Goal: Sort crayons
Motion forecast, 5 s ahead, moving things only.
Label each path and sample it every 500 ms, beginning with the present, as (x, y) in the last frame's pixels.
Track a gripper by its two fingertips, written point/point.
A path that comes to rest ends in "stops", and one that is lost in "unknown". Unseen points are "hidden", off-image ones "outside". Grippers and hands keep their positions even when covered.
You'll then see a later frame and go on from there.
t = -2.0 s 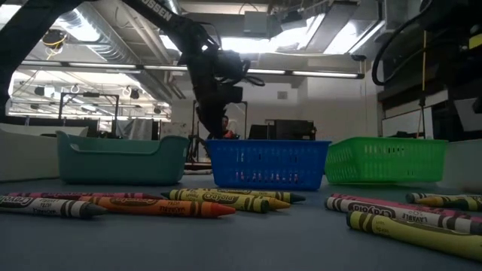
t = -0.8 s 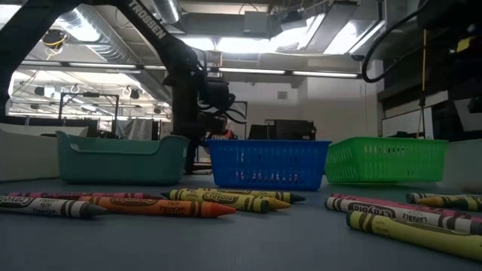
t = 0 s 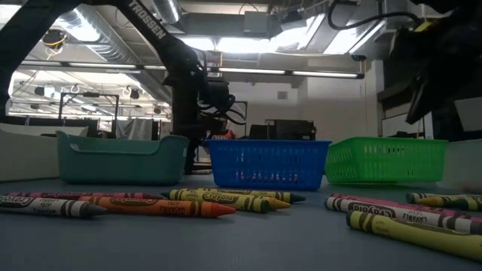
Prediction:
gray crayon: (196, 172) (196, 172) (196, 172) (196, 171) (197, 162) (194, 142) (185, 128) (168, 123) (151, 119) hidden hidden
robot's left gripper: (188, 172)/(188, 173) (188, 172)/(189, 172) (188, 172)/(189, 172) (189, 172)/(189, 172) (199, 157)/(199, 157) (200, 133)/(200, 132) (164, 123)/(164, 123) (131, 111)/(130, 111) (129, 110)/(128, 110) (132, 111)/(127, 110) (135, 113)/(129, 110)
robot's right gripper: (411, 117)/(407, 120) (371, 132)/(372, 131) (366, 151)/(366, 149) (368, 151)/(367, 151) (350, 142)/(350, 143) (339, 135)/(339, 136) (339, 135)/(339, 136) (339, 135)/(339, 136) (325, 124)/(326, 126) (319, 118)/(320, 120) (318, 117)/(319, 119)

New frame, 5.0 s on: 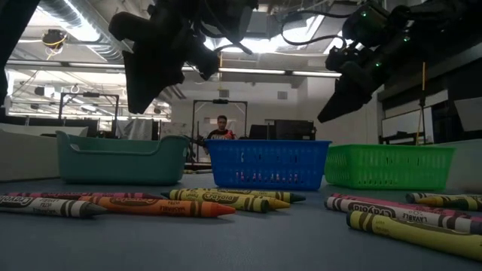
pink crayon: (85, 197) (85, 197) (85, 197) (85, 197) (85, 197) (87, 196) (118, 173) (223, 107) (252, 107) (265, 114) hidden
robot's left gripper: (135, 112)/(129, 110) (115, 106)/(109, 105) (150, 97)/(147, 87) (82, 166)/(67, 166) (71, 206)/(56, 211) (65, 210)/(65, 210) (101, 172)/(101, 172) (219, 104)/(219, 104) (246, 115)/(246, 114) (256, 118)/(257, 118) (259, 116)/(261, 116)

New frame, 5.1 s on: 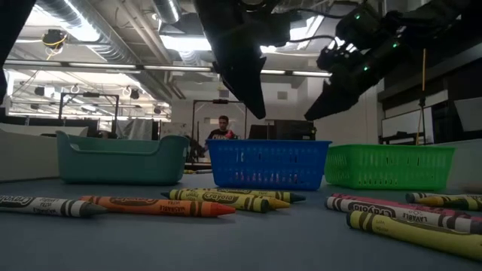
green plastic basket: (389, 166) (389, 166) (389, 166) (389, 166) (389, 166) (388, 165) (382, 157) (382, 156) (382, 157) (389, 166) (389, 166)
robot's left gripper: (259, 117)/(261, 116) (260, 116)/(262, 116) (262, 115)/(264, 115) (262, 116)/(264, 115) (262, 116)/(264, 115) (262, 116)/(264, 115) (263, 115)/(265, 115) (263, 115)/(265, 115) (255, 103)/(256, 102) (232, 64)/(232, 63) (219, 81)/(221, 80)
robot's right gripper: (304, 117)/(306, 119) (292, 159)/(294, 158) (295, 165)/(298, 166) (290, 155)/(290, 154) (297, 158)/(296, 158) (300, 171)/(298, 171) (300, 178)/(298, 177) (300, 178)/(299, 178) (300, 178)/(299, 178) (299, 159)/(299, 159) (294, 123)/(294, 124)

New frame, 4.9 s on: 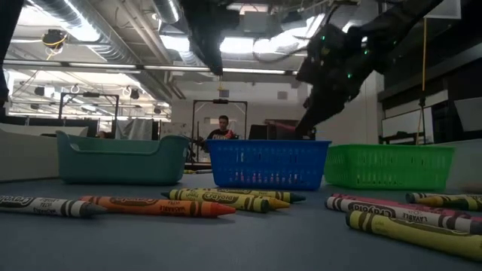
pink crayon: (288, 128) (281, 114) (274, 106) hidden hidden hidden hidden hidden hidden hidden hidden
gray crayon: (203, 172) (203, 172) (203, 172) (203, 172) (203, 172) (203, 172) (203, 172) (203, 172) hidden (215, 109) (162, 112)
robot's left gripper: (220, 77)/(222, 76) (216, 108)/(220, 108) (208, 137)/(213, 137) (198, 151)/(203, 151) (201, 151)/(206, 151) (198, 172)/(203, 172) (198, 173)/(200, 173) (202, 171)/(202, 171) (233, 136)/(233, 136) (200, 106)/(200, 106) (153, 104)/(153, 104)
robot's right gripper: (295, 126)/(295, 127) (291, 115)/(290, 116) (285, 107)/(281, 108) (285, 106)/(280, 108) (285, 106)/(280, 108) (285, 106)/(280, 108) (286, 106)/(281, 108) (318, 84)/(312, 89) (367, 82)/(358, 92) (419, 79)/(401, 89) (478, 67)/(450, 80)

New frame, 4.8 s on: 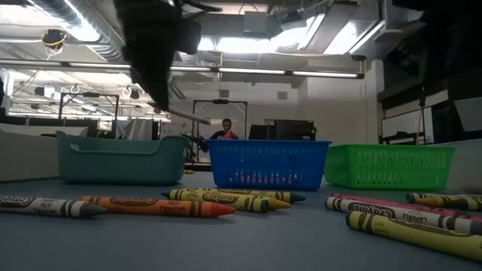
gray crayon: (179, 113) (137, 111) hidden hidden hidden hidden hidden hidden hidden hidden hidden
green crayon: (468, 204) (468, 204) (468, 204) (468, 204) (468, 204) (468, 204) (468, 204) (468, 204) hidden hidden (408, 102)
robot's left gripper: (164, 109)/(164, 109) (121, 107)/(121, 106) (123, 107)/(123, 107) (140, 105)/(141, 102) (168, 85)/(168, 79) (170, 82)/(170, 76) (170, 82)/(170, 76) (170, 82)/(170, 76) (170, 82)/(170, 76) (171, 81)/(171, 75) (190, 67)/(190, 59)
robot's right gripper: (452, 69)/(429, 82) outside outside outside outside outside outside outside outside outside (430, 99)/(425, 97)

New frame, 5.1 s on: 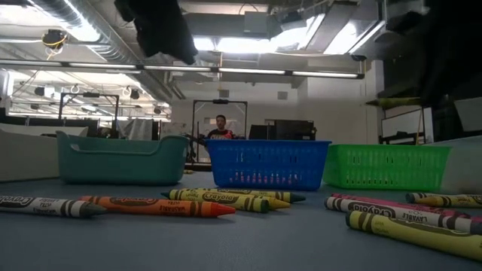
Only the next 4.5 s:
green crayon: (408, 102) (359, 116) (354, 119) hidden hidden hidden hidden hidden hidden hidden
gray crayon: (44, 206) (44, 206) (44, 206) (44, 206) (44, 206) (45, 205) (48, 204) (48, 205) (48, 198) (47, 166)
robot's left gripper: (195, 63)/(195, 54) (201, 56)/(200, 46) (189, 44)/(186, 33) (163, 23)/(156, 7) (100, 29)/(76, 9) (58, 147)/(22, 144) (73, 203)/(48, 209) (69, 215)/(43, 221) (56, 219)/(52, 220) (60, 182)/(58, 182)
robot's right gripper: (416, 103)/(413, 102) (368, 115)/(366, 114) (362, 119)/(360, 118) (366, 121)/(362, 119) (366, 122)/(359, 116) (367, 123)/(359, 117) (366, 123)/(359, 117) (387, 112)/(375, 106) (413, 79)/(395, 77) (402, 69)/(385, 70)

